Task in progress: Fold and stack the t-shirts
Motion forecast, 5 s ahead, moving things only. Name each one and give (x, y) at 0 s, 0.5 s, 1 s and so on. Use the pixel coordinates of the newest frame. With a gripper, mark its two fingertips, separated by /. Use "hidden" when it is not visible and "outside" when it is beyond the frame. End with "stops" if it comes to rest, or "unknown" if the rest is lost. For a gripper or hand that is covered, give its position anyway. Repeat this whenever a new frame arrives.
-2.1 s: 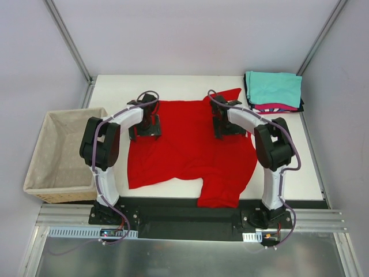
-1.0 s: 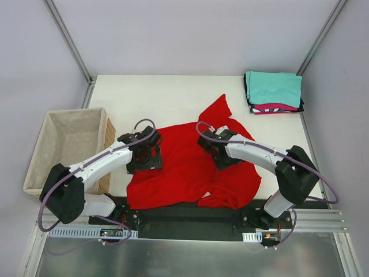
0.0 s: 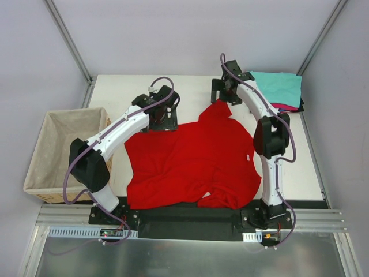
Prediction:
robot's right gripper: (214, 103)/(231, 104) (201, 101)/(216, 103) (201, 105)/(214, 109) (206, 109)/(214, 111) (209, 110)/(214, 112) (204, 102)/(218, 100) (205, 108)/(218, 104) (210, 113)/(222, 111) (215, 113)/(215, 113) (215, 126)/(215, 126) (218, 132)/(219, 132)

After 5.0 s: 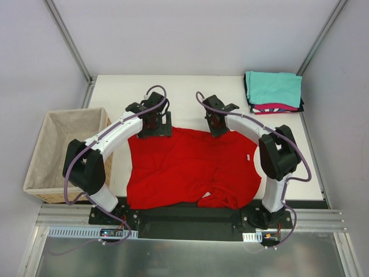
robot's left gripper: (147, 137)/(168, 136) (148, 138)/(168, 137) (143, 141)/(163, 139) (141, 141)/(161, 139) (132, 147)/(151, 142) (127, 139)/(146, 132) (124, 134)/(141, 126) (131, 128)/(144, 118) (129, 132)/(140, 123) (132, 130)/(133, 130) (132, 126)/(133, 125)
robot's right gripper: (217, 136)/(220, 135) (209, 131)/(227, 125) (213, 120)/(230, 117) (221, 122)/(228, 121) (223, 123)/(223, 123) (223, 123)/(223, 123) (223, 123)/(223, 123) (224, 124)/(224, 124) (223, 124)/(223, 124) (223, 124)/(223, 124) (226, 115)/(226, 115)

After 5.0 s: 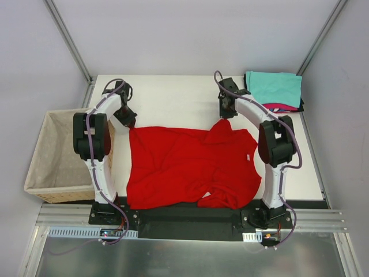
red t-shirt: (193, 166) (191, 135) (202, 117) (205, 136) (193, 157) (197, 180) (195, 197) (193, 188) (195, 163) (191, 154) (189, 152)
robot's left gripper: (132, 127)/(132, 127) (129, 74)/(129, 74) (90, 56)/(91, 56) (82, 65)/(82, 65) (80, 70)/(80, 70) (46, 93)/(47, 94) (31, 137)/(32, 138) (101, 69)/(101, 69) (131, 98)/(131, 98) (138, 100)/(139, 100) (137, 87)/(139, 85)
robot's right gripper: (226, 117)/(226, 117) (243, 66)/(243, 66) (305, 54)/(305, 54) (354, 70)/(354, 70) (339, 53)/(339, 53) outside outside (333, 54)/(333, 54) (251, 81)/(251, 81) (229, 78)/(229, 78) (227, 78)/(227, 78)

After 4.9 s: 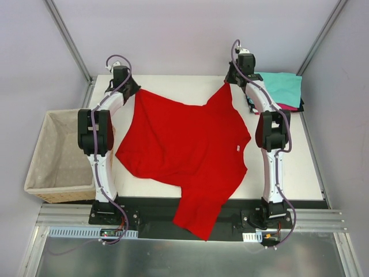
red t-shirt: (189, 152) (189, 151) (189, 150) (189, 150) (189, 150) (189, 150) (190, 149) (195, 145) (201, 137) stops
robot's left gripper: (137, 87)/(138, 86) (131, 96)/(145, 86) (125, 110)/(141, 98) (123, 149)/(142, 142) (129, 151)/(148, 146) (132, 147)/(151, 145) (132, 140)/(152, 137) (130, 139)/(150, 137) (125, 140)/(145, 137) (141, 137)/(160, 133) (152, 154)/(163, 152)
robot's right gripper: (227, 78)/(227, 78) (221, 77)/(237, 79) (202, 107)/(221, 105) (219, 160)/(238, 157) (216, 159)/(235, 155) (219, 160)/(237, 156) (224, 161)/(242, 155) (231, 154)/(246, 145) (239, 133)/(256, 128) (235, 134)/(254, 130) (235, 139)/(254, 135)

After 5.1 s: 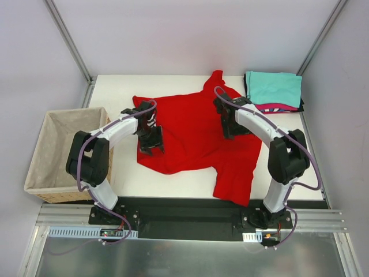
robot's left gripper: (154, 154)/(164, 152) (156, 159)/(165, 157) (156, 155)/(163, 153) (151, 156)/(159, 154) (151, 158)/(157, 157) (155, 155)/(159, 154) (156, 156)/(158, 156) (157, 157)/(157, 157) (154, 151)/(155, 150) (148, 163)/(149, 163) (141, 171)/(141, 171)
robot's right gripper: (235, 138)/(255, 134) (236, 139)/(255, 136) (236, 139)/(255, 136) (235, 140)/(254, 137) (235, 140)/(254, 137) (235, 140)/(254, 137) (234, 140)/(254, 137) (235, 141)/(254, 138) (235, 141)/(254, 138) (234, 144)/(253, 140) (231, 145)/(250, 141)

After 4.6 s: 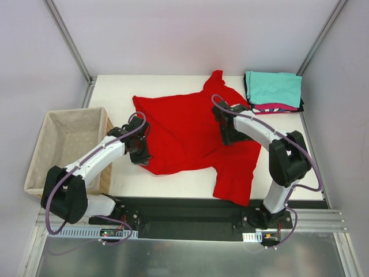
red t-shirt: (202, 136) (202, 136) (201, 137) (201, 137) (201, 137) (201, 137) (201, 137) (201, 137) (203, 139) (206, 142) (206, 142)
robot's left gripper: (147, 164)/(148, 164) (140, 174)/(140, 174) (133, 178)/(137, 176) (132, 165)/(148, 158) (144, 159)/(159, 153) (147, 158)/(162, 153) (147, 160)/(161, 154) (142, 157)/(155, 150) (138, 157)/(150, 149) (132, 157)/(144, 148) (131, 147)/(143, 138)
robot's right gripper: (234, 144)/(253, 140) (231, 145)/(250, 141) (231, 145)/(250, 140) (235, 151)/(255, 147) (239, 161)/(259, 157) (243, 166)/(261, 160) (242, 166)/(257, 157) (245, 167)/(258, 157) (249, 169)/(261, 159) (257, 174)/(273, 167) (236, 148)/(255, 145)

